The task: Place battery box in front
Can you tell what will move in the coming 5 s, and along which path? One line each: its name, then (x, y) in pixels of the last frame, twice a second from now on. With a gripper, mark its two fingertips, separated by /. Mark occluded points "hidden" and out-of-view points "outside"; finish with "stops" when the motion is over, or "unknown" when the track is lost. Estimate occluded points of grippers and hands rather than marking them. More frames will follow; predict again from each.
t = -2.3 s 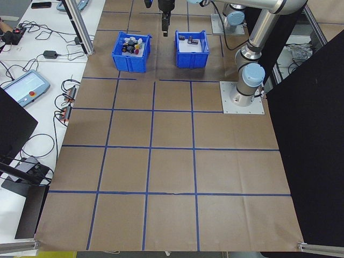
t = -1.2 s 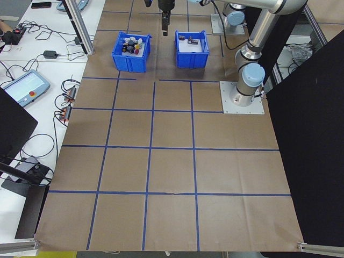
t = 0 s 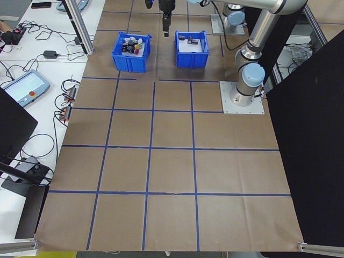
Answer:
blue bin with colored buttons: (131, 52) (131, 52) (131, 52) (131, 52) (131, 52) (131, 52) (130, 47) (127, 39) (127, 29) (136, 13) (145, 8)
blue bin with batteries: (192, 49) (192, 49) (192, 49) (192, 49) (192, 49) (192, 49) (192, 49) (192, 49) (192, 50) (191, 50) (184, 55)
left gripper: outside outside outside (136, 32)/(150, 35) (140, 43)/(154, 46) (141, 47)/(153, 49) (141, 44)/(151, 46) (140, 35)/(146, 36) (141, 24)/(144, 25) (150, 8)/(152, 9) outside
right gripper: (166, 37)/(167, 25) (182, 39)/(176, 29) (197, 41)/(186, 33) (210, 42)/(195, 37) (217, 43)/(201, 41) (213, 42)/(199, 41) (210, 42)/(198, 42) (207, 43)/(199, 42) (204, 43)/(199, 43) (203, 44)/(199, 43) (199, 48)/(196, 47)

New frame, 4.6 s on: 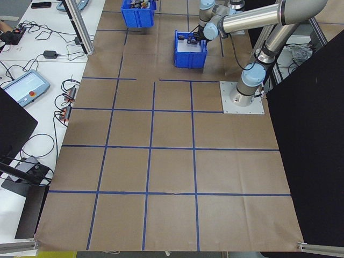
blue bin with colored buttons: (138, 10) (147, 7) (156, 5) (161, 8) (167, 10) (170, 11) (173, 12) (176, 17) (179, 22) (181, 28) (182, 33)
blue bin with batteries: (190, 50) (183, 57) (175, 64) (161, 67) (144, 58) (134, 52) (124, 46) (123, 46) (128, 48) stops
left gripper: (152, 4)/(154, 5) outside outside outside (179, 4)/(181, 4) (182, 5)/(185, 5) (185, 6)/(188, 6) (188, 10)/(191, 10) (191, 15)/(194, 15) (194, 21)/(197, 21) (195, 27)/(198, 27)
right gripper: (203, 44)/(199, 44) (197, 49)/(194, 48) (192, 54)/(189, 53) (178, 53)/(175, 52) (160, 46)/(157, 45) (149, 41)/(146, 40) (139, 37)/(136, 35) (138, 34)/(134, 33) (143, 33)/(137, 32) (149, 32)/(137, 29) (157, 35)/(143, 29)

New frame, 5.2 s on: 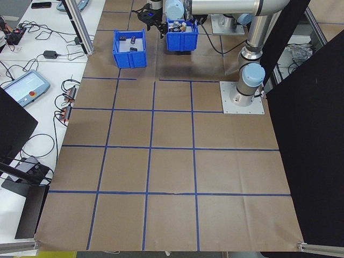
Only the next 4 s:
blue bin with colored buttons: (182, 34) (182, 39) (181, 43) stops
left gripper: (195, 28)/(198, 28) (194, 32)/(197, 32) (193, 35)/(197, 35) outside outside outside outside outside outside
right gripper: (162, 38)/(148, 31) (167, 43)/(160, 33) (172, 47)/(170, 35) (177, 46)/(177, 34) (181, 46)/(184, 34) (182, 46)/(184, 34) (182, 46)/(185, 33) (184, 47)/(187, 34) (185, 48)/(188, 35)

